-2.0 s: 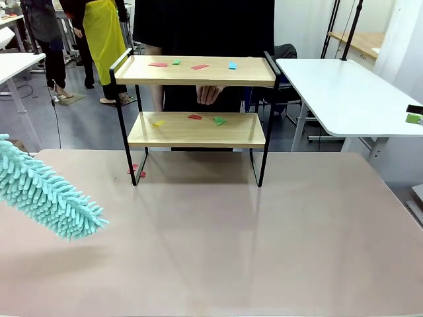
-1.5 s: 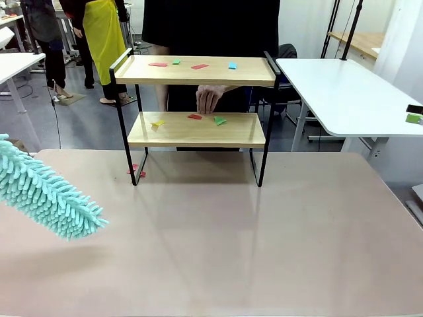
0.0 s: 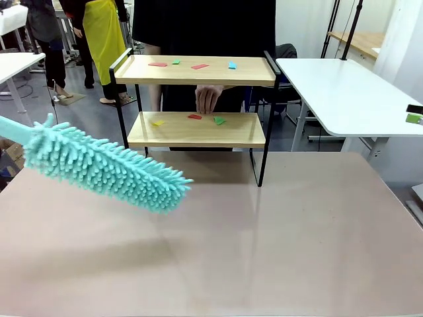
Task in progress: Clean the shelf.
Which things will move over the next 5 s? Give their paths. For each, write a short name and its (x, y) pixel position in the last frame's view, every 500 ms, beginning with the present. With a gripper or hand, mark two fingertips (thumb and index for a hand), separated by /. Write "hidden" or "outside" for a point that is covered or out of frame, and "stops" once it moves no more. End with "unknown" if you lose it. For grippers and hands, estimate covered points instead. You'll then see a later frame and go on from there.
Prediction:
turquoise microfiber duster: (93, 164) (140, 151) (180, 139) (195, 133) (219, 123) (240, 122) (239, 117) (245, 118) (245, 123) (242, 124) (208, 124)
robot's left gripper: outside (75, 151)/(74, 148) (105, 152)/(103, 151) (145, 151)/(142, 150) (185, 146)/(181, 147) (223, 148)/(218, 149) (232, 140)/(226, 141) (244, 141)/(239, 142) (244, 147)/(239, 148) (240, 150)/(235, 150) (212, 150)/(207, 150)

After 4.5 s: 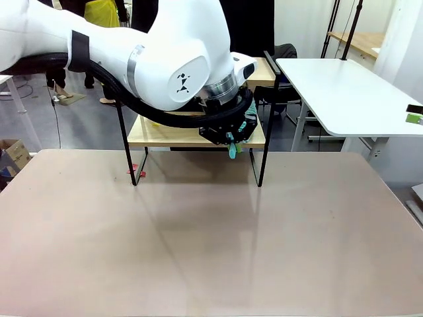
turquoise microfiber duster: (242, 124) (208, 124) (165, 124) (141, 119) (143, 116) (153, 114) (174, 119) (176, 127) (178, 124) (169, 127) (91, 149)
yellow paper scrap: (158, 123) (158, 123) hidden (133, 167) (126, 165) (126, 165) (126, 165) (126, 165) (126, 165) (126, 165) hidden
robot's left gripper: (240, 150)/(235, 150) (212, 150)/(207, 150) (158, 153)/(152, 152) (123, 142)/(118, 140) (127, 140)/(122, 138) (135, 138)/(130, 136) (143, 146)/(139, 144) (116, 148)/(114, 146) (111, 138)/(109, 135) (91, 133)/(91, 130) outside

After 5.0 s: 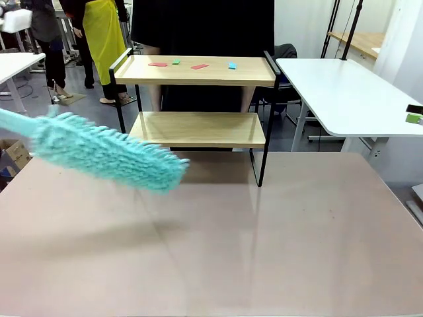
turquoise microfiber duster: (91, 149) (49, 178) (42, 189) (42, 190) (42, 190) (42, 190) (44, 189) (50, 183) (57, 176) (122, 119) (182, 22)
human hand on the right: outside outside outside outside outside (195, 43)/(196, 50) (193, 51)/(192, 57) (193, 51)/(192, 57) (193, 51)/(192, 57) (196, 20)/(196, 28) (233, 107)/(236, 113)
robot's left gripper: outside outside outside outside outside outside outside outside outside outside (92, 36)/(91, 36)

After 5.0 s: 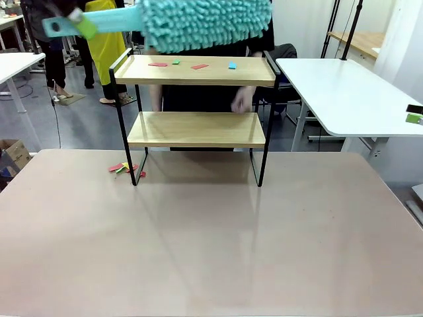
turquoise microfiber duster: (182, 22) (175, 25) (208, 19) (228, 15) (237, 25) (251, 48) (252, 57) (220, 57) (181, 56) (141, 55) (117, 48)
red paper scrap: (158, 65) (158, 65) (158, 65) (158, 65) (158, 65) (158, 65) (158, 65) hidden hidden hidden (123, 98)
small green paper scrap: (176, 62) (176, 62) (176, 62) (176, 62) (176, 62) (176, 62) (176, 62) hidden hidden hidden (110, 108)
robot's left gripper: (92, 36)/(91, 36) (88, 39)/(87, 39) (145, 35)/(142, 36) (207, 27)/(201, 28) (233, 36)/(226, 36) (254, 58)/(248, 58) (251, 75)/(245, 75) (242, 76)/(236, 76) (193, 75)/(187, 74) (135, 75)/(129, 74) (96, 58)/(89, 56)

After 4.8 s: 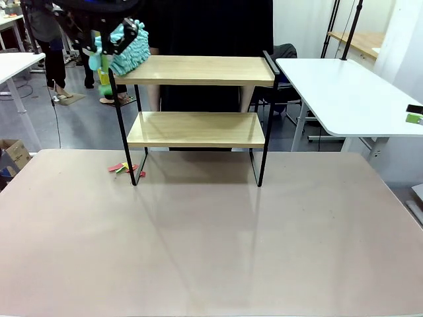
turquoise microfiber duster: (122, 50) (111, 45) (103, 37) (112, 1) (119, 25) (109, 85) (85, 168) (48, 211) (49, 210) (51, 210) (80, 197)
small green paper scrap: (105, 90) (116, 136) (123, 164) (123, 164) (123, 164) (123, 164) hidden (123, 164) stops
robot's left gripper: (102, 68)/(96, 66) (98, 51)/(90, 49) (95, 52)/(88, 51) outside (32, 18)/(28, 17) outside outside outside outside outside outside
robot's right gripper: (409, 110)/(409, 117) (409, 110)/(409, 117) (409, 110)/(409, 117) (409, 110)/(409, 117) (409, 110)/(409, 117) (409, 110)/(409, 117) (409, 110)/(409, 117) (409, 110)/(409, 117) (409, 110)/(409, 117) (409, 110)/(409, 117) (399, 97)/(401, 105)

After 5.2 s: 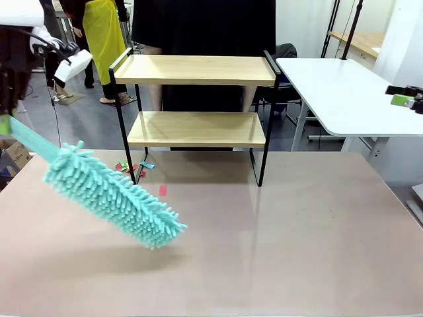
turquoise microfiber duster: (99, 188) (159, 183) (198, 179) (201, 183) (204, 186) (206, 189) stops
robot's left gripper: (5, 133)/(11, 130) (66, 156)/(69, 152) (111, 174)/(114, 169) (116, 186)/(118, 181) stops
robot's right gripper: (386, 91)/(393, 98) (359, 94)/(380, 100) (320, 119)/(336, 131) (317, 121)/(332, 133) (317, 121)/(332, 133) (301, 129)/(308, 147) (280, 134)/(290, 152) (270, 147)/(282, 164) (263, 163)/(275, 181) (262, 168)/(274, 186) (260, 173)/(271, 191)

